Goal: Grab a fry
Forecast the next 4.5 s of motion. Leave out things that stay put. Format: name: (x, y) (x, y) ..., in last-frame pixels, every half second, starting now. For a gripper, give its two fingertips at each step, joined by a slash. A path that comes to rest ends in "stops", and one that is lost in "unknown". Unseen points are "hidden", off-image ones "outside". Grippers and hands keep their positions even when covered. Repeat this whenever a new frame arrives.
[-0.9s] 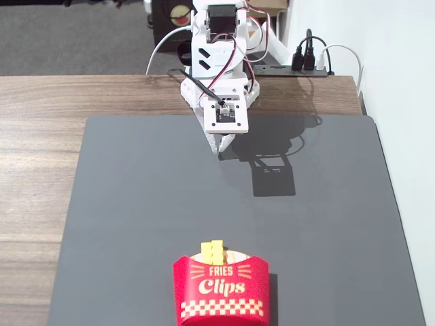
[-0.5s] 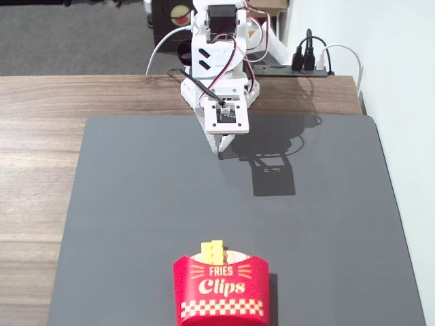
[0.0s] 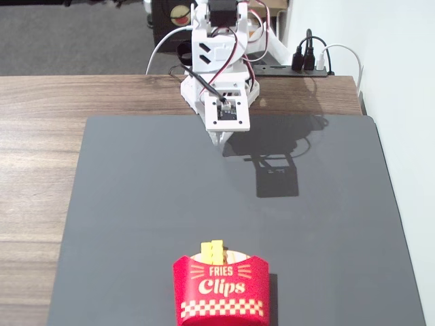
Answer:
yellow fry clip: (217, 273) (217, 273) (217, 273) (217, 273) (217, 273) hidden hidden hidden hidden (213, 221)
gripper: (217, 142)/(217, 142) (205, 140)/(205, 140) (197, 169)/(197, 169) (201, 215)/(232, 217) (208, 247)/(251, 249) (217, 258)/(260, 259) (217, 259)/(240, 260) (217, 259)/(223, 260) (217, 245)/(223, 246) (212, 194)/(217, 194)

